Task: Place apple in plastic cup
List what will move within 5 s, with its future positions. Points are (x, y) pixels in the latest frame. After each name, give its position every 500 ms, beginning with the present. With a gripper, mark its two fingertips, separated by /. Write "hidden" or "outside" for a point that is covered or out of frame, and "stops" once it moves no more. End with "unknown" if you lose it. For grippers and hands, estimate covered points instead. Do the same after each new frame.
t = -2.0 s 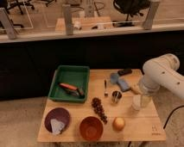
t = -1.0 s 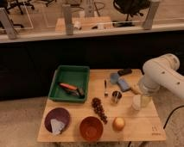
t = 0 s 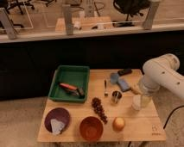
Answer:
robot's right gripper: (142, 107)/(136, 86) (143, 111)/(136, 89) (143, 120)/(135, 96) (133, 128)/(124, 105) (131, 129)/(122, 106) (130, 131)/(121, 109) (127, 135)/(119, 112) (124, 136)/(116, 114) (120, 136)/(113, 115) (117, 134)/(112, 118) (116, 130)/(113, 122)

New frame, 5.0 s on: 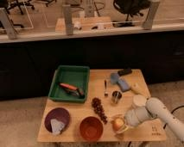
red-yellow apple: (118, 124) (118, 124) (118, 124) (118, 124) (118, 124) (118, 124) (118, 124) (118, 124) (119, 123) (119, 121) (117, 115)
robot's right gripper: (116, 130)/(113, 122) (115, 128)/(114, 124) (115, 128)/(114, 124) (115, 127)/(114, 124) (115, 127)/(114, 124) (115, 127)/(114, 124) (115, 127)/(114, 124) (115, 127)/(114, 124) (115, 127)/(114, 124) (116, 125)/(115, 122) (112, 119)/(111, 115)

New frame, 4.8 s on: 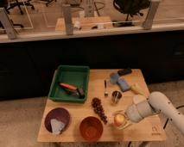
red-yellow apple: (120, 120) (114, 107) (111, 94) (115, 88) (118, 84) (118, 81) (118, 78) (118, 75) (119, 73) (119, 72) (117, 72)
robot's right gripper: (115, 123)/(114, 120) (104, 110)/(103, 107) (106, 97)/(105, 94) (114, 87)/(114, 84) (114, 87)/(114, 84) (113, 83)/(113, 81) (113, 80)/(113, 77) (113, 76)/(114, 74) (115, 75)/(116, 72) (115, 74)/(115, 72) (113, 74)/(114, 72)

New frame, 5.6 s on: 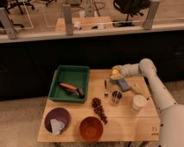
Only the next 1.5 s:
robot's right gripper: (110, 79)/(113, 68) (109, 81)/(112, 67) (109, 80)/(112, 66) (112, 79)/(114, 63)

